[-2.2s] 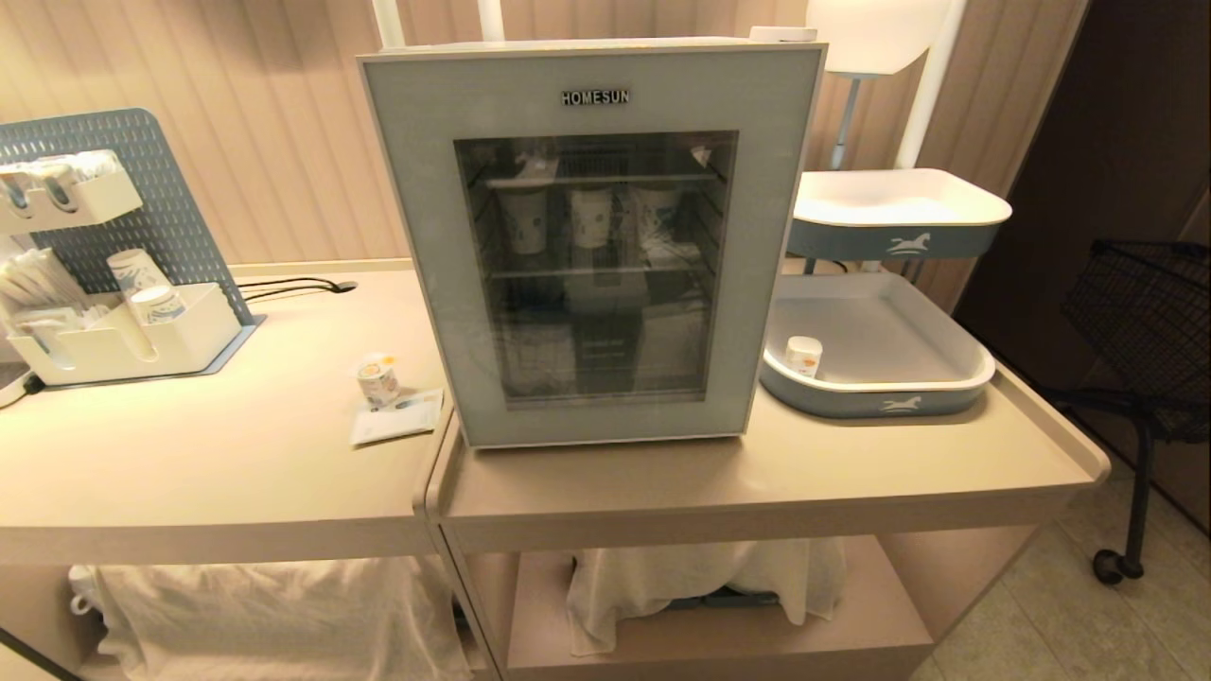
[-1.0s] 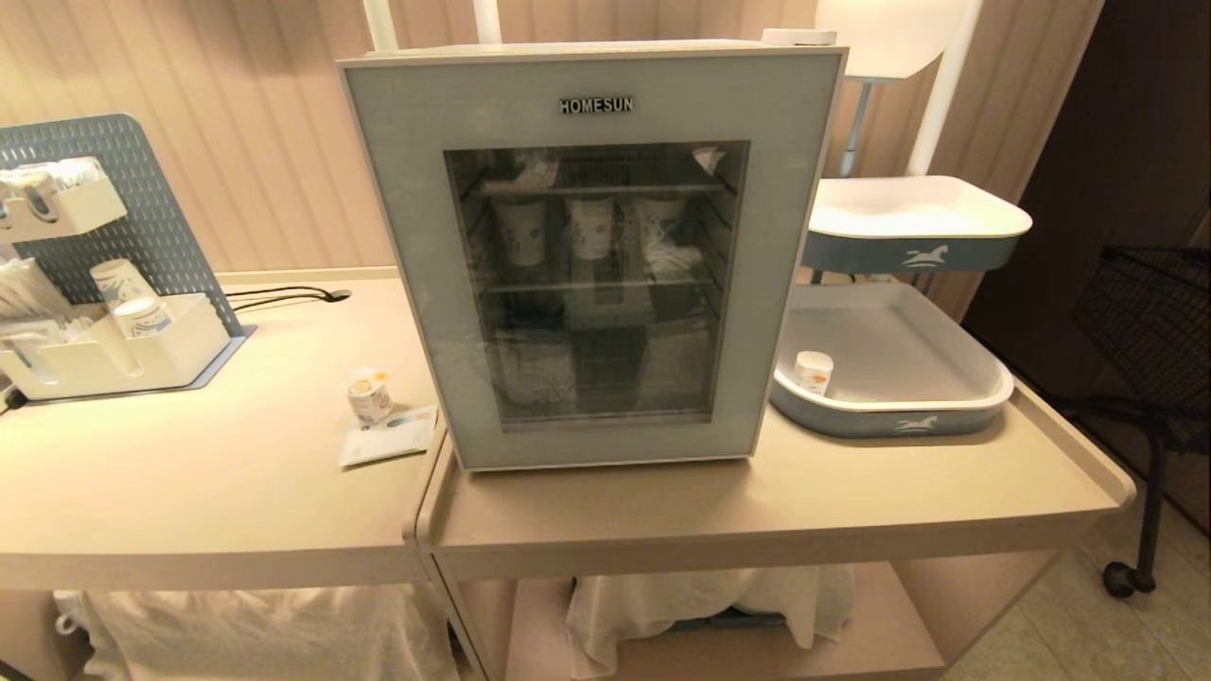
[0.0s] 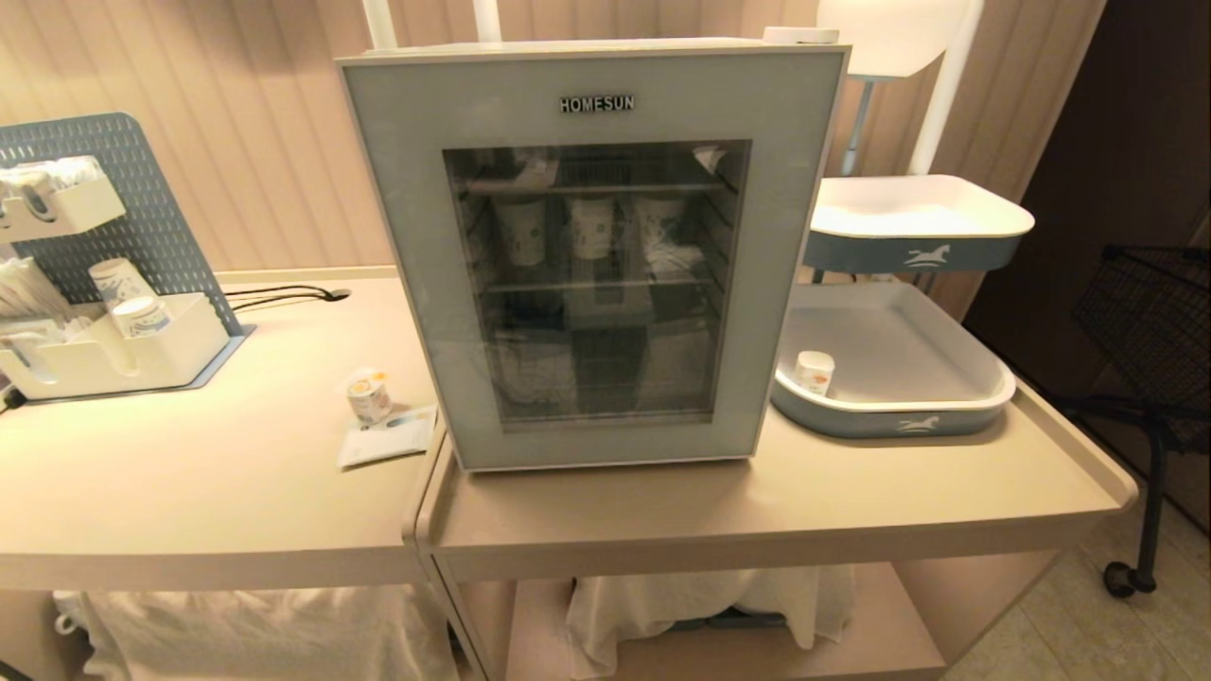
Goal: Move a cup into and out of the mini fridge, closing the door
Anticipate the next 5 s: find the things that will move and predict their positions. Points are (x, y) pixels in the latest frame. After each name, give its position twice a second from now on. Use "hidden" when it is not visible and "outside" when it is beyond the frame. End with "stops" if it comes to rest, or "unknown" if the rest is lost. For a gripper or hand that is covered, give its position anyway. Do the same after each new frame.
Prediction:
robot's left gripper: outside (254, 247) (322, 320) (379, 328) (404, 340) (408, 353) (354, 352) (340, 344) (384, 344) (412, 344) (414, 352)

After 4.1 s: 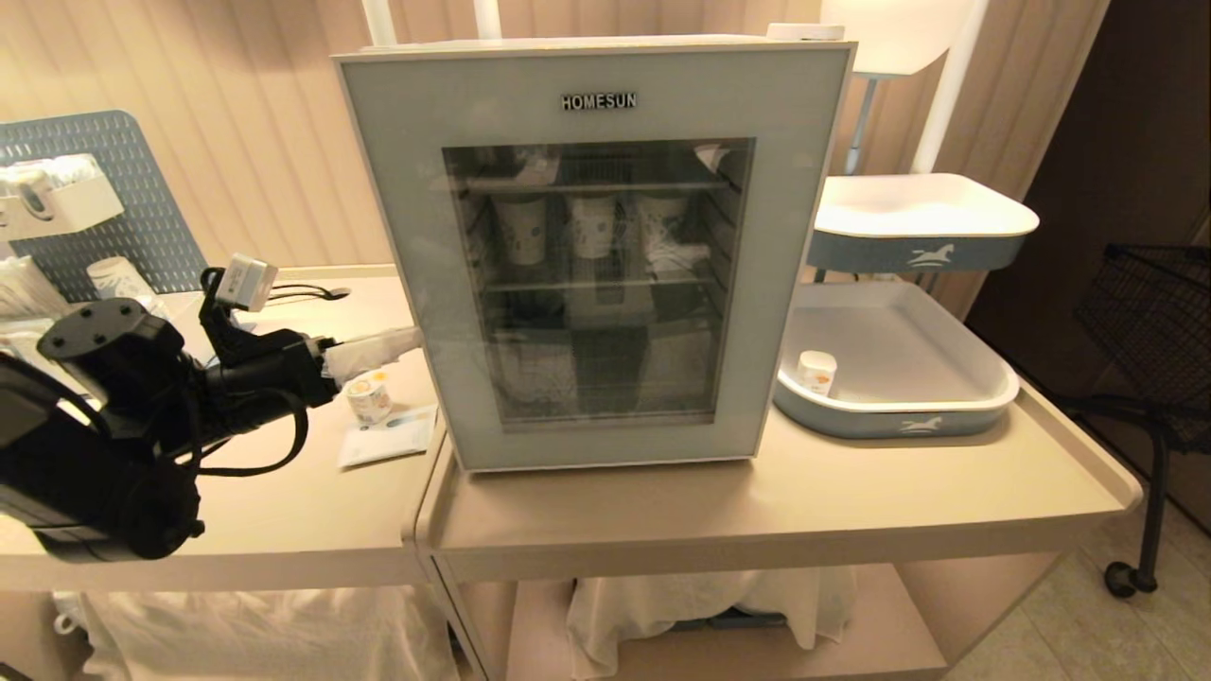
robot's left gripper: (395, 344) (413, 347) (414, 346) (354, 347) (386, 317) (418, 322) (425, 351) (423, 359) (415, 365) (400, 371) (356, 402)

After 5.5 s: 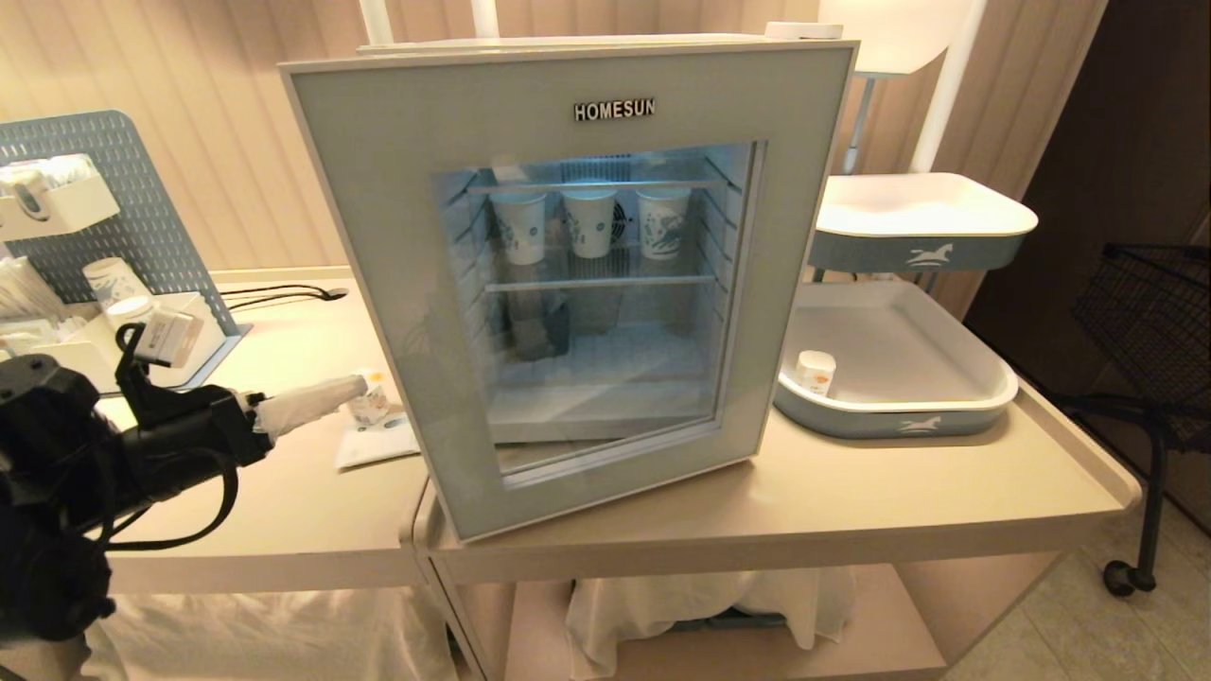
mini fridge glass door: (581, 276) (581, 276) (581, 276) (583, 280) (583, 308) (870, 368) (986, 358) (999, 348) stops
robot's left gripper: (328, 396) (379, 370) (385, 376) (430, 382) (440, 436) (603, 576) (578, 534) (231, 350) outside stops

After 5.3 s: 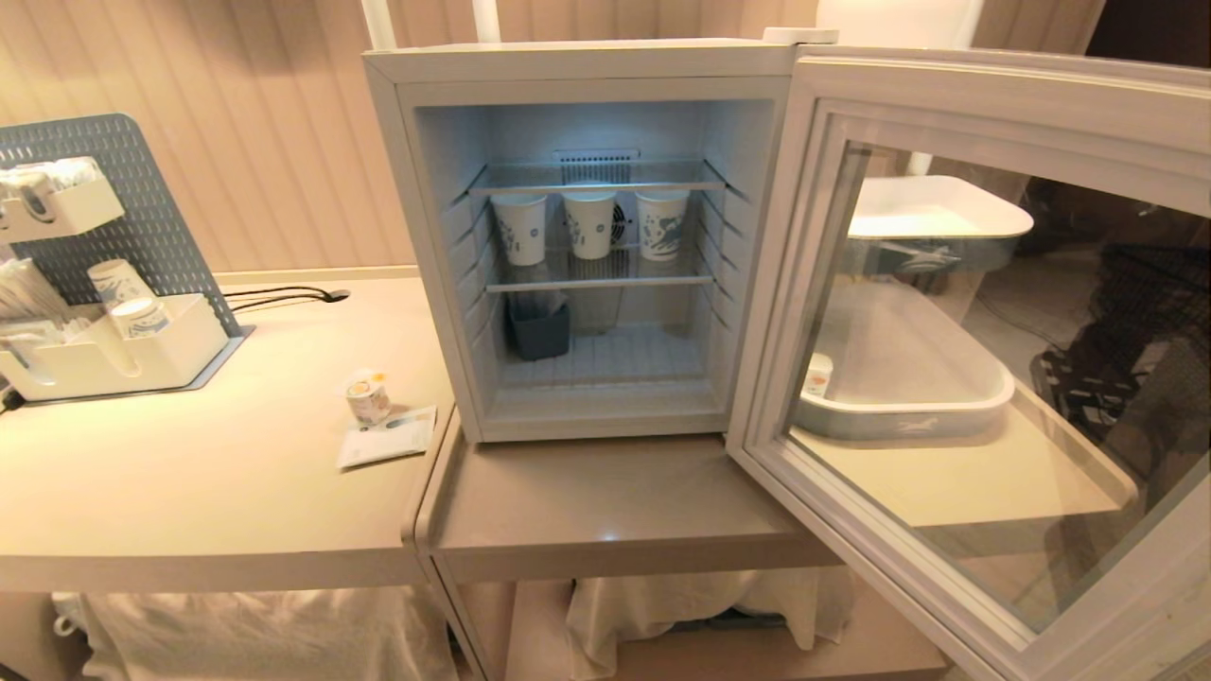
mini fridge glass door: (1003, 348) (1001, 345) (1006, 327) (1012, 309) (1043, 297) (1078, 290) (1091, 273) (1103, 257) (1132, 255) (1160, 253) (1178, 260)
small white cup with yellow-printed lid: (369, 397) (371, 394) (399, 382) (429, 369) (478, 363) (536, 356) (574, 335) (606, 318) (650, 317) (694, 316) (729, 321)

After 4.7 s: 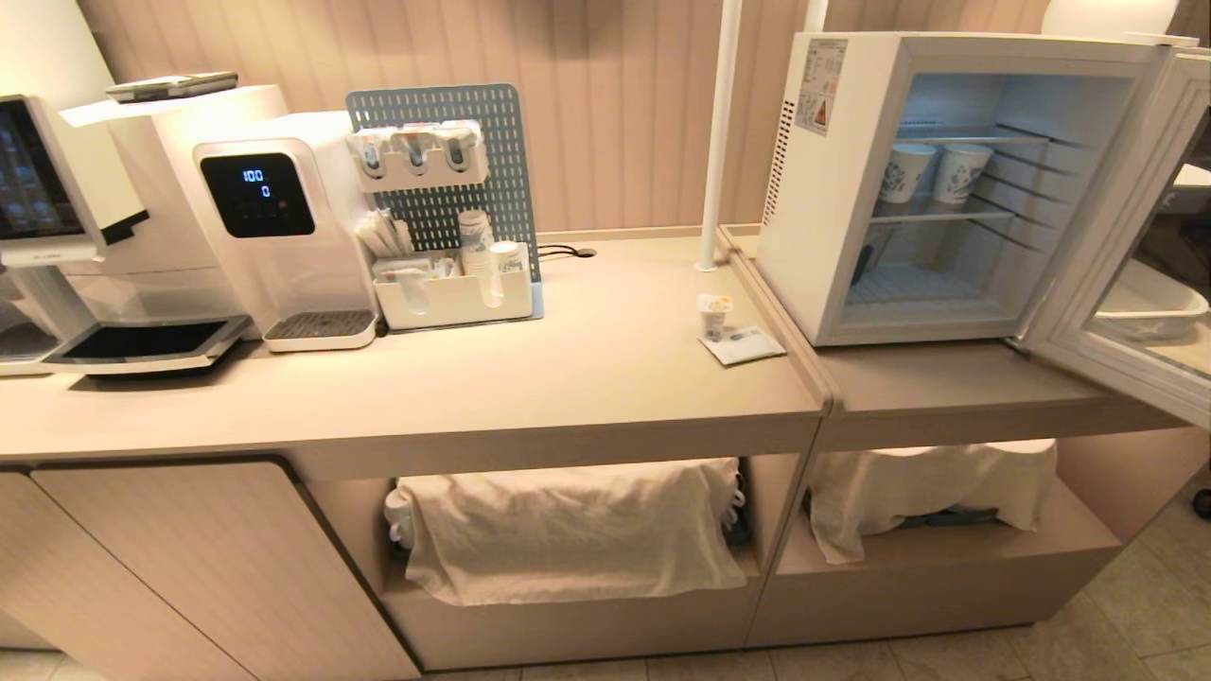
mini fridge glass door: (1169, 253) (1182, 264) (1194, 293) (1194, 318) stops
small white cup with yellow-printed lid: (713, 314) (737, 324) (756, 345) (764, 361) stops
robot's right gripper: outside outside outside outside outside (1067, 435) (875, 423) (813, 364) (771, 374) stops

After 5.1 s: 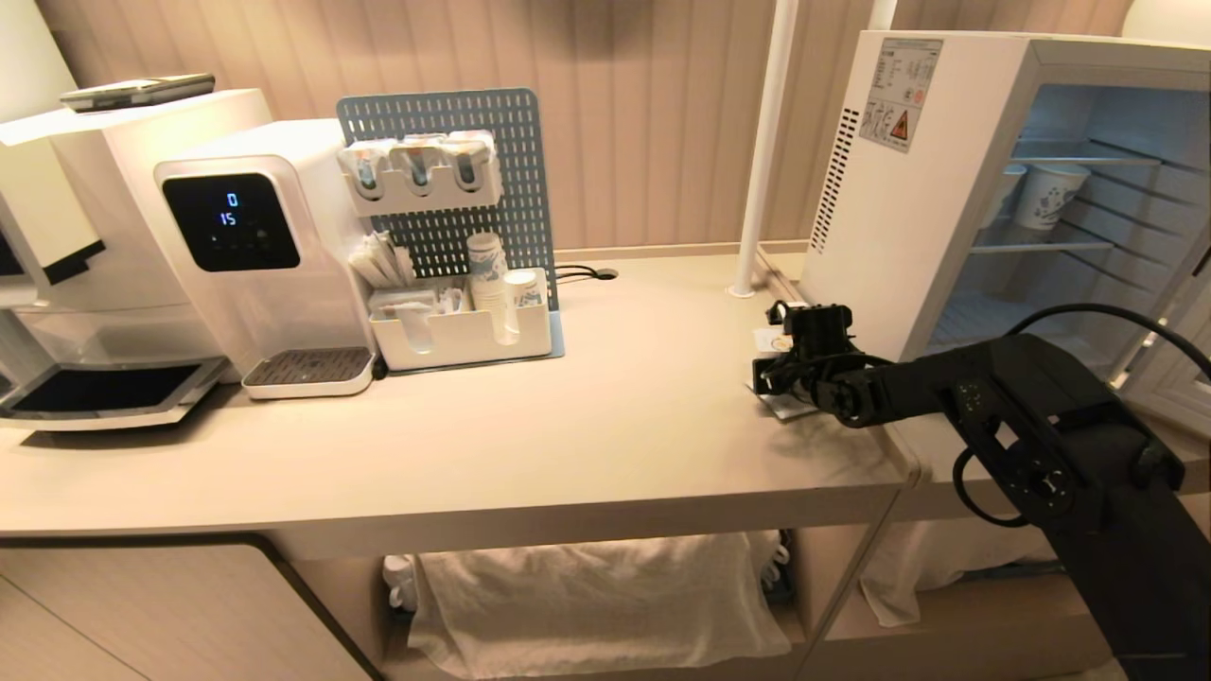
mini fridge glass door: (1194, 318) (1194, 318) (1194, 318) (1194, 318) (1194, 318) (1194, 318) (1193, 318) (1190, 318) (1169, 301) (1146, 284) (1116, 293)
robot's right gripper: (778, 368) (792, 356) (919, 277) outside stops

